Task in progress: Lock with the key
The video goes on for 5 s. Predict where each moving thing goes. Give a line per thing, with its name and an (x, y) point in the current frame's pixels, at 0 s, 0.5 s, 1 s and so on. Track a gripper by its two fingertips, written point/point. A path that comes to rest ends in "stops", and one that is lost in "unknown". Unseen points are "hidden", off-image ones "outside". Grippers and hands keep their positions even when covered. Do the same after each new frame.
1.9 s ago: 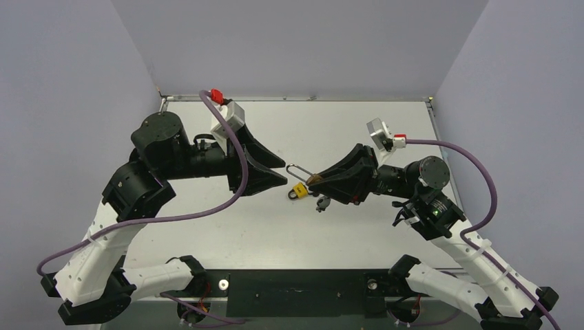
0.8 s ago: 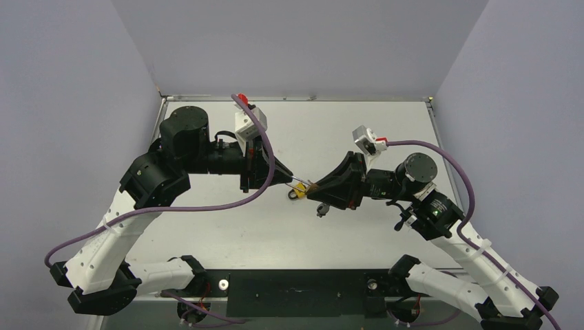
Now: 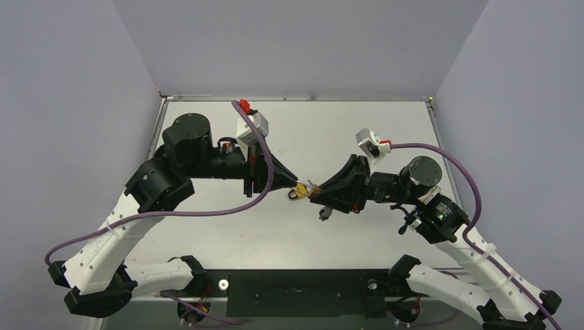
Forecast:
brass long-shackle padlock: (308, 188) (308, 185) (308, 177) (308, 169) (308, 161) (307, 157) (305, 163) (304, 160) (302, 157) (302, 154) (299, 139)
key with grey charm: (325, 211) (325, 207) (325, 200) (325, 193) (324, 185) (322, 181) (314, 183) (310, 180) (309, 177) (309, 176) (325, 176)
robot's left gripper: (299, 183)/(299, 183) (302, 178)/(302, 178) (304, 173)/(304, 173) (305, 163)/(305, 163) (309, 158)/(309, 158) (303, 147)/(303, 147) (303, 159)/(303, 159) (298, 147)/(298, 147) (297, 144)/(297, 144) (298, 142)/(298, 142) (293, 127)/(293, 127)
robot's right gripper: (310, 197)/(310, 195) (309, 192)/(309, 190) (309, 185)/(309, 183) (308, 174)/(308, 172) (307, 166)/(307, 164) (306, 158)/(307, 153) (326, 161)/(332, 145) (314, 171)/(316, 159) (307, 175)/(308, 165) (309, 168)/(309, 168) (324, 170)/(324, 170)

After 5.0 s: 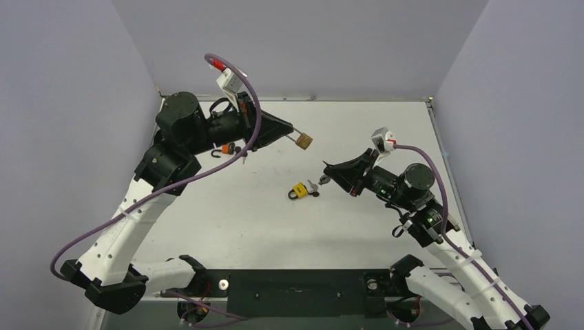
brass long-shackle padlock: (299, 139) (358, 197) (372, 222) (376, 232) (375, 231) (375, 231) (375, 231) hidden hidden hidden hidden
key with grey charm: (325, 176) (390, 190) hidden hidden (389, 231) (389, 231) hidden (389, 231) stops
robot's left gripper: (293, 127)/(293, 127) (357, 187)/(357, 187) (374, 222)/(374, 222) (375, 220)/(380, 221) (361, 187)/(369, 189) (256, 127)/(266, 123) (228, 137)/(239, 132) (219, 135)/(231, 128) (218, 133)/(229, 126) (213, 128)/(223, 119) (214, 129)/(222, 119)
robot's right gripper: (325, 169)/(325, 169) (386, 189)/(386, 189) (394, 222)/(394, 222) (393, 225)/(396, 230) (386, 198)/(397, 214) (306, 148)/(324, 152) (246, 136)/(261, 133) (232, 148)/(244, 146) (226, 146)/(234, 145) (229, 148)/(236, 148) (236, 153)/(240, 153)

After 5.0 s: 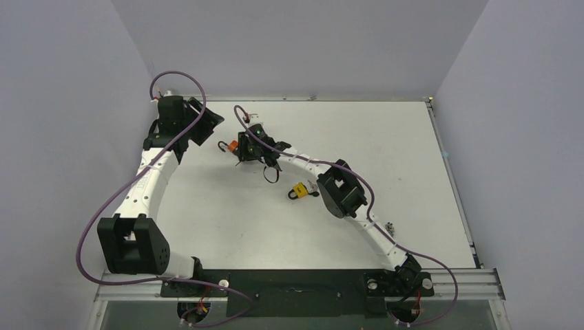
orange padlock: (231, 147) (242, 152) (261, 165) (261, 166) (261, 167) (261, 167) (261, 167) (263, 163) (268, 151) (281, 141) (295, 147)
black-headed keys: (243, 157) (252, 164) (273, 175) (274, 176) (274, 177) (274, 177) (274, 177) (276, 173) (281, 161) (298, 157) (312, 168)
robot's left gripper: (213, 129)/(222, 118) (212, 134)/(220, 124) (214, 150)/(223, 140) (213, 150)/(222, 140) (211, 150)/(220, 140) (211, 150)/(220, 140) (212, 150)/(221, 140) (212, 150)/(222, 141) (222, 143)/(231, 137) (247, 117)/(253, 117) (274, 124)/(275, 133)
robot's right gripper: (236, 154)/(241, 153) (250, 163)/(253, 162) (270, 173)/(273, 172) (256, 155)/(267, 149) (257, 167)/(269, 160) (260, 169)/(268, 164) (259, 169)/(271, 163) (260, 170)/(268, 165) (266, 169)/(274, 164) (282, 147)/(290, 143) (298, 154)/(305, 149)

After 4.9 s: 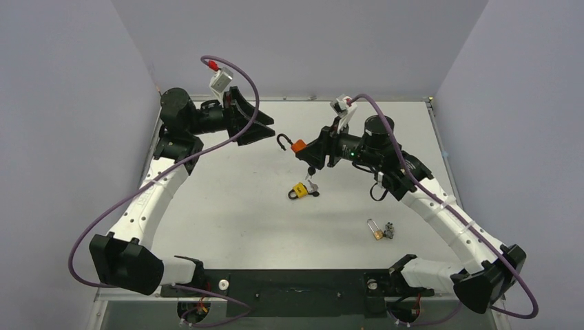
orange padlock: (295, 147) (300, 152) (300, 155) (301, 157) (301, 158) (303, 164) (307, 151) (306, 139) (304, 129) (301, 120) (302, 115)
black-headed keys: (311, 167) (317, 173) (318, 174) (320, 175) (319, 177) (317, 181) (322, 169) (322, 155) (320, 144) (317, 132) (321, 134)
robot's left gripper: (273, 121)/(274, 130) (281, 137)/(280, 147) (285, 143)/(284, 151) (289, 148)/(288, 153) (291, 152)/(291, 153) (298, 153)/(298, 153) (302, 145)/(302, 145) (294, 123)/(294, 123) (291, 114)/(291, 114) (290, 109)/(290, 109) (290, 107)/(290, 107)
robot's right gripper: (297, 154)/(303, 149) (303, 160)/(308, 154) (302, 164)/(308, 158) (303, 166)/(309, 159) (303, 166)/(309, 160) (304, 161)/(316, 151) (312, 159)/(324, 145) (310, 148)/(317, 131) (315, 129)/(317, 113) (314, 127)/(313, 111) (309, 123)/(308, 110)

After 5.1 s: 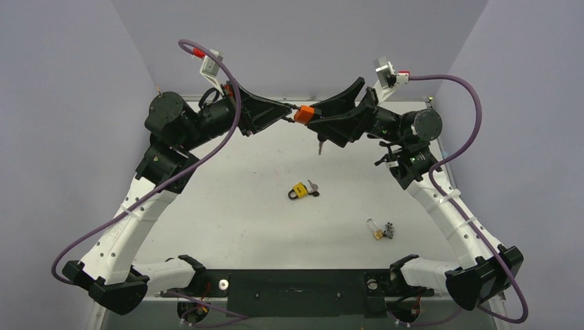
orange padlock: (302, 114) (301, 114) (301, 115) (302, 133) (304, 154) (305, 168) (306, 169) (308, 170) stops
black-headed keys: (321, 135) (323, 127) (324, 128) (328, 150) (330, 169) (329, 182) (330, 183) (332, 184) (333, 185) (333, 185) (330, 189)
robot's left gripper: (290, 107)/(290, 107) (291, 106)/(291, 106) (291, 106)/(291, 106) (287, 121)/(291, 125) (281, 148)/(282, 158) (285, 157)/(286, 166) (287, 159)/(288, 166) (291, 165)/(292, 168) (298, 170)/(298, 170) (303, 172)/(303, 172) (304, 169)/(304, 169)
robot's right gripper: (308, 123)/(308, 111) (306, 123)/(305, 115) (304, 120)/(304, 116) (311, 138)/(311, 134) (312, 168)/(312, 164) (310, 172)/(310, 168) stops

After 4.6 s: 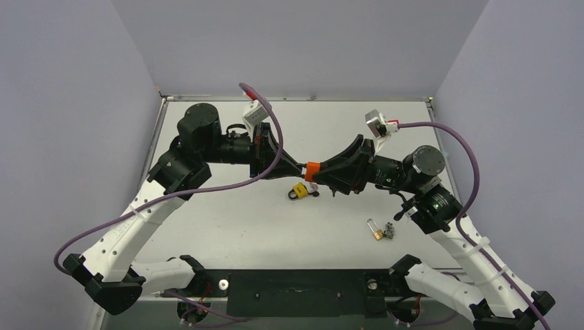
orange padlock: (310, 171) (311, 172) (312, 171) (316, 152) (320, 134) (325, 124) (330, 114) (329, 119) (324, 131) (321, 139) (321, 140)
black-headed keys: (333, 185) (329, 190) (326, 193) (335, 172) (344, 151) (347, 142) (350, 134) (349, 136) (346, 143) (344, 148) (345, 149)
robot's left gripper: (303, 172)/(303, 172) (305, 169)/(305, 169) (314, 167)/(314, 167) (316, 147)/(316, 147) (320, 130)/(320, 130) (327, 120)/(327, 120) (332, 113)/(332, 113) (333, 112)/(333, 113) (322, 132)/(323, 133) (311, 139)/(314, 142) (302, 140)/(304, 144)
robot's right gripper: (310, 175)/(311, 171) (308, 174)/(309, 170) (307, 179)/(308, 176) (315, 154)/(315, 151) (317, 131)/(317, 127) (319, 119)/(320, 115) (321, 110)/(323, 106) (325, 110)/(327, 105) (321, 121)/(323, 119) (316, 131)/(317, 128) (320, 131)/(320, 129)

